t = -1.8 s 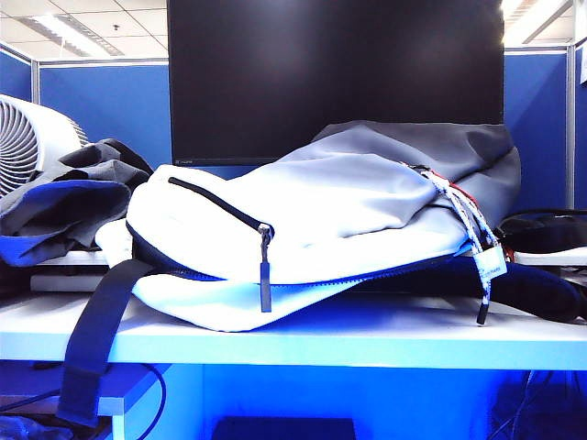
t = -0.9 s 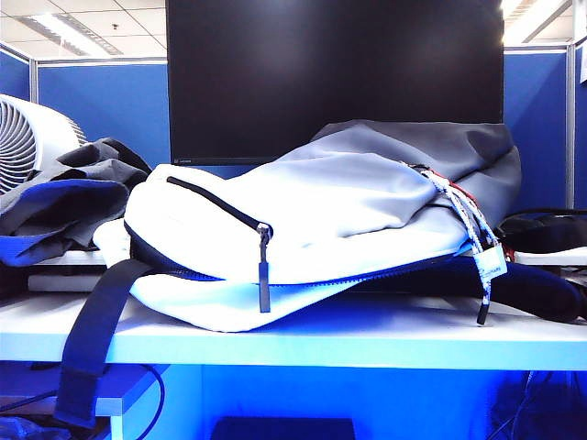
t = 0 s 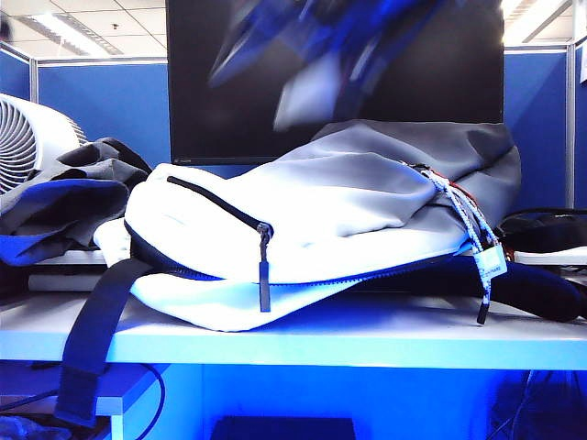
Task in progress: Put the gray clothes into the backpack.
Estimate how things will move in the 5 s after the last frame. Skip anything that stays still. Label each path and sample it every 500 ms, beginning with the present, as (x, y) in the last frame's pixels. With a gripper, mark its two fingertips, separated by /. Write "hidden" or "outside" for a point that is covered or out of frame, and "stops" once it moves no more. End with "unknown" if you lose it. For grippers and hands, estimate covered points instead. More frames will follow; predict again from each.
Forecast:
white and gray backpack: (319, 229) (319, 229) (319, 228) (318, 211) (319, 197) (322, 194) (323, 190) (325, 189) (340, 186) (358, 183) (358, 187)
gray clothes: (72, 203) (72, 203) (72, 203) (71, 200) (74, 199) (98, 162) (132, 113) (184, 155) (272, 194) (308, 200) (302, 194)
robot's left gripper: outside outside (3, 137)/(26, 140) (32, 176)/(88, 184) (43, 201)/(97, 205) (174, 150)/(176, 148) (181, 44)/(183, 42) (275, 126)/(277, 125) (367, 154)/(369, 152) (377, 170)/(399, 136) (344, 131)/(347, 80)
robot's right gripper: (233, 53)/(282, 91) (177, 177)/(243, 170) (224, 225)/(227, 224) (250, 53)/(254, 54) (263, 50)/(267, 52) (307, 38)/(310, 39) (346, 31)/(349, 32) (318, 11)/(321, 13) outside (311, 7)/(313, 10) (334, 25)/(337, 27)

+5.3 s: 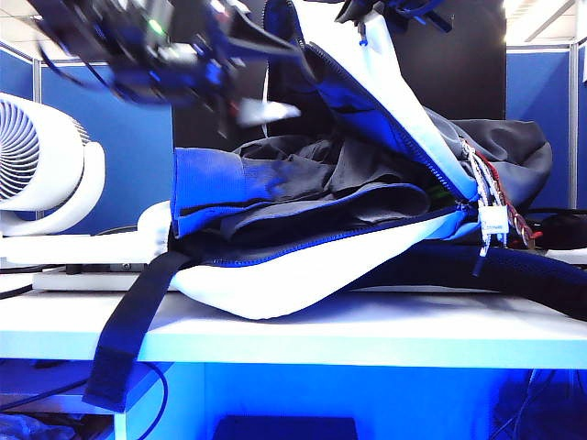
white and gray backpack: (358, 190) (354, 201) (350, 215) stops
gray clothes: (300, 191) (296, 199) (293, 210) stops
robot's left gripper: (300, 112)/(300, 57) (200, 27)/outside outside outside outside outside outside outside outside outside outside
robot's right gripper: (338, 27)/(341, 29) (299, 73)/(301, 75) (269, 41)/(313, 93) outside outside outside (563, 60)/(564, 60) (562, 76)/(563, 77) (576, 90)/(577, 90) outside outside

